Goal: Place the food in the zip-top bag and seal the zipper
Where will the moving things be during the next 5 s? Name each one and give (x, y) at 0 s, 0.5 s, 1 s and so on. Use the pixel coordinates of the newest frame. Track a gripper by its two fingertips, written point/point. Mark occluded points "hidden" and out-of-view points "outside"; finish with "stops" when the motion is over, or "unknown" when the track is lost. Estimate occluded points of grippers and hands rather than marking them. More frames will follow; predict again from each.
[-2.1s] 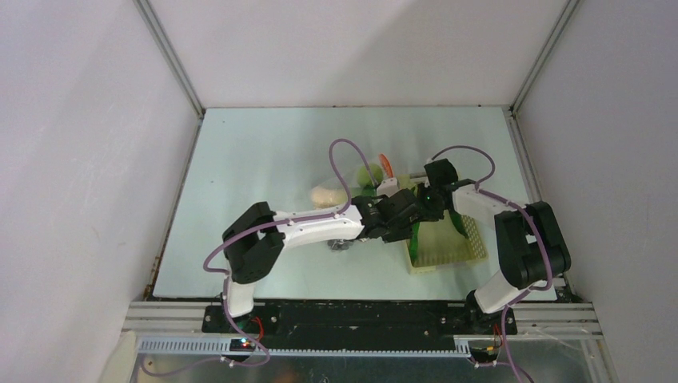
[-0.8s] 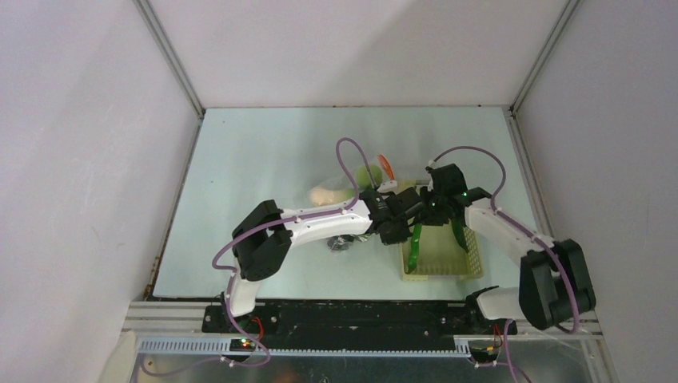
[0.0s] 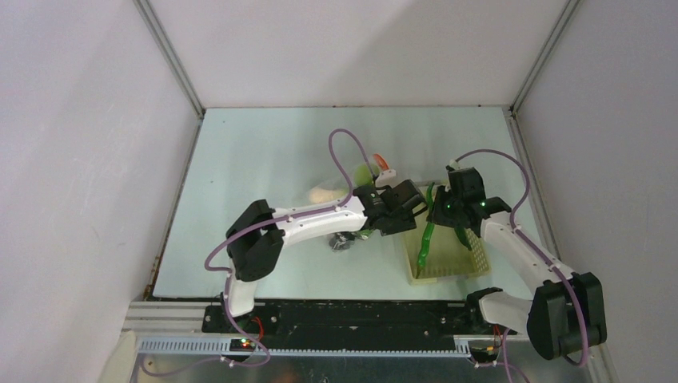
clear zip-top bag with orange zipper: (352, 201) (352, 202) (355, 206) (355, 207) (355, 207) (355, 207) (355, 208) (355, 208) (355, 208) (355, 204) (367, 197)
long green chili pepper: (428, 230) (437, 213) (440, 203) (438, 205) (438, 207) (439, 208) (441, 208) (443, 207) (443, 207) (444, 204) (435, 185)
dark grape bunch: (341, 237) (342, 236) (342, 235) (342, 235) (342, 235) (342, 235) (342, 235) (342, 235) (342, 235) (345, 233) (351, 226)
left gripper: (426, 208)/(424, 201) (415, 210)/(409, 181) (397, 199)/(386, 160) (393, 177)/(398, 150) (393, 175)/(406, 152) (392, 177)/(409, 154) (389, 179)/(405, 157) (386, 180)/(402, 160) (383, 182)/(395, 170) (377, 176)/(384, 171) (358, 178)/(364, 174)
right gripper: (428, 216)/(434, 220) (438, 201)/(442, 210) (441, 193)/(446, 204) (438, 195)/(443, 206) (438, 197)/(443, 208) (438, 198)/(444, 209) (441, 198)/(446, 210) (443, 198)/(447, 210) (443, 197)/(448, 209) (445, 194)/(449, 206) (435, 177)/(439, 188)

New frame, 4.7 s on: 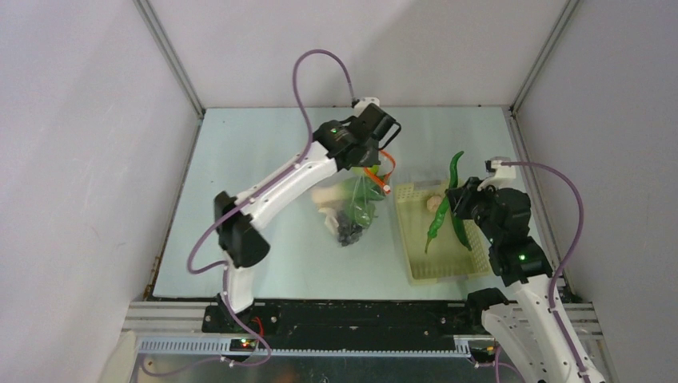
clear zip-top bag with orange zipper: (355, 199) (374, 196) (363, 195) (364, 198) (360, 207) (359, 211) (356, 211) (359, 212) stops
long green chili pepper: (445, 202) (424, 170) (395, 152) (374, 168) (365, 192) (364, 198) (358, 203) (358, 204) (358, 205) (358, 207) (356, 211)
green apple: (369, 167) (383, 176) (367, 168) (373, 176) (379, 188) (379, 193) (376, 190) (377, 193) (377, 195) (377, 199) (378, 204)
dark grape bunch: (347, 230) (353, 224) (350, 226) (347, 228) (337, 232) (334, 234) stops
left gripper: (371, 166)/(377, 162) (349, 188)/(354, 182) (351, 189)/(355, 184) (350, 190)/(355, 185) (350, 193)/(355, 188) (351, 196)/(356, 191) (349, 198)/(353, 193) (349, 199)/(354, 194) stops
right gripper: (446, 191)/(450, 203) (424, 164)/(428, 175) (399, 143)/(401, 154) (374, 159)/(378, 169) (360, 189)/(366, 199) (361, 196)/(367, 205) (360, 201)/(367, 217) (364, 187)/(372, 205) (368, 173)/(376, 193) (366, 174)/(375, 195) (364, 180)/(373, 200)

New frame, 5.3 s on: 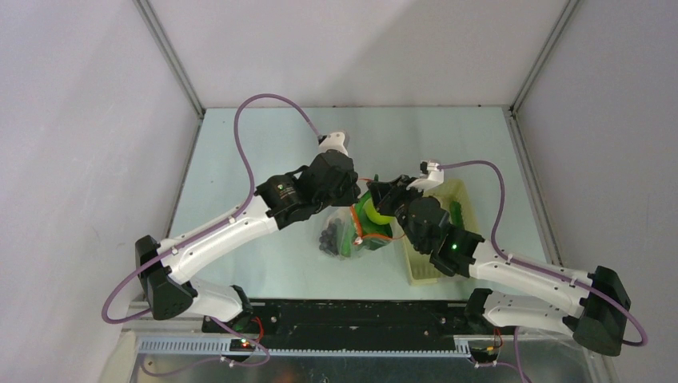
clear zip-top bag with orange zipper: (359, 218) (357, 220) (353, 223) (351, 219) (346, 213) (343, 211) (342, 211) (340, 211) (337, 214) stops
long green chili pepper: (355, 215) (351, 221) (345, 225) (341, 223) (334, 218) (330, 215) (328, 215) (325, 216) (321, 220) stops
garlic bulb: (434, 203) (434, 203) (434, 203) hidden (434, 203) (434, 203) (434, 203) (434, 203) (434, 204) (435, 205) (395, 196)
green apple: (379, 211) (377, 216) (373, 218) (370, 212) (358, 196) (352, 190) (349, 189) (346, 189) (346, 196) (346, 202) (346, 203)
dark grape bunch: (329, 238) (329, 239) (326, 241) (323, 241) (318, 240) (316, 239) (315, 239) (314, 240) (308, 241) (303, 241) (302, 241)
left gripper: (353, 204)/(358, 199) (353, 205)/(358, 200) (349, 206)/(354, 201) (340, 202)/(346, 196) (327, 199)/(332, 194) (321, 199)/(326, 194) (318, 201)/(323, 195) (315, 202)/(320, 196) stops
right gripper: (369, 184)/(375, 202) (363, 195)/(369, 212) (357, 199)/(364, 216) (349, 203)/(359, 222) (401, 183)/(406, 200) (427, 190)/(438, 200) (424, 196)/(440, 205) (422, 197)/(438, 207) (424, 200)/(439, 208) (429, 202)/(441, 210) (389, 194)/(400, 209)

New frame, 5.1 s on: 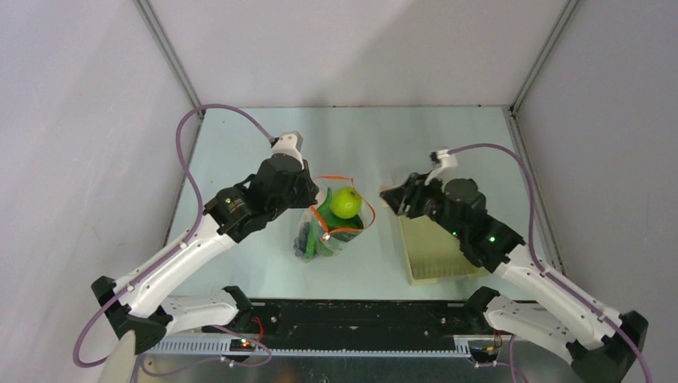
garlic bulb: (388, 195) hidden hidden (354, 226) stops
dark green cucumber: hidden (459, 225) (459, 225) (459, 225) hidden (459, 225) (459, 225) (459, 225) (456, 222) (453, 219) (443, 218)
right gripper: (382, 193)/(393, 208) (321, 206)/(334, 221) (318, 206)/(329, 222) (332, 203)/(346, 221) (380, 181)/(386, 200) (422, 208)/(438, 213) (429, 218)/(445, 220) (432, 219)/(446, 217) (438, 216)/(452, 215) (442, 213)/(456, 213) (435, 209)/(448, 210)

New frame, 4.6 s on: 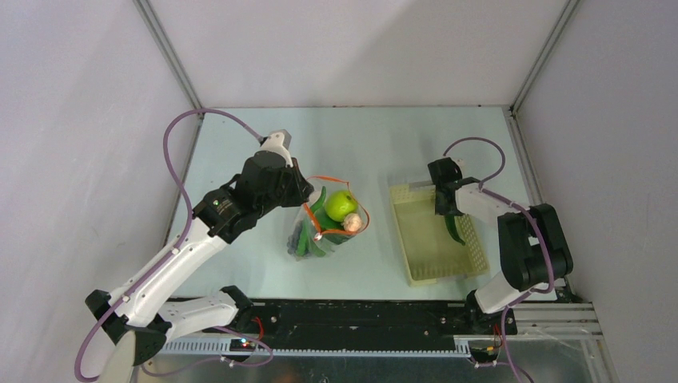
dark green cucumber: (450, 220) (442, 216) (436, 211) (408, 207) (341, 200) (324, 199) (325, 210) (326, 218) (324, 223) stops
right gripper: (441, 213)/(454, 213) (435, 205)/(447, 208) (430, 193)/(441, 204) (402, 190)/(414, 205) (333, 186)/(344, 199) (314, 185)/(325, 199) (315, 198)/(327, 211) (316, 209)/(327, 222) (317, 212)/(329, 227) (320, 208)/(336, 227) (331, 210)/(347, 229)

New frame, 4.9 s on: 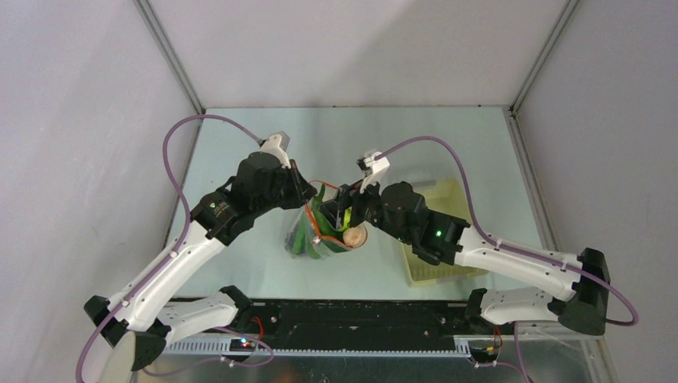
clear zip-top bag with orange zipper: (325, 222) (325, 222) (325, 222) (333, 223) (345, 223) (347, 226) (349, 229) (355, 229) (360, 230) stops
long green chili pepper: (307, 220) (308, 220) (309, 220) (320, 220) (335, 221) (336, 222) (337, 222) (340, 223) (344, 225) (348, 227) (350, 229)
garlic bulb: (354, 236) (354, 236) (356, 234) (354, 231) (350, 230) (359, 224) (368, 218) (374, 220) (379, 221) (384, 222) (386, 222)
dark green cucumber: (324, 224) (323, 222) (324, 221) (329, 223) (337, 226) (339, 225) (341, 223) (346, 222) (351, 224) (356, 225) (357, 225)
green apple: (342, 216) (342, 216) (344, 214) (349, 211) (357, 207) (358, 208) (358, 208) (362, 209) (366, 210) stops
dark grape bunch: (291, 241) (291, 241) (291, 241) (305, 246) (323, 253) (331, 264) (338, 275) (340, 277) stops
left gripper: (309, 200)/(317, 193) (309, 200)/(317, 193) (311, 199)/(319, 192) (320, 199)/(327, 192) (331, 200)/(339, 194) (332, 212)/(343, 201) (332, 224)/(347, 208) (328, 245)/(337, 233) (337, 248)/(340, 236) (347, 252)/(343, 240) (352, 256)/(344, 242)
right gripper: (322, 206)/(339, 227) (360, 220)/(372, 235) (362, 232)/(373, 242) (361, 230)/(370, 240) (356, 230)/(364, 237) (362, 227)/(369, 234) (368, 224)/(374, 232) (375, 226)/(381, 233) (381, 228)/(387, 235) (387, 229)/(393, 236) (389, 231)/(394, 237)

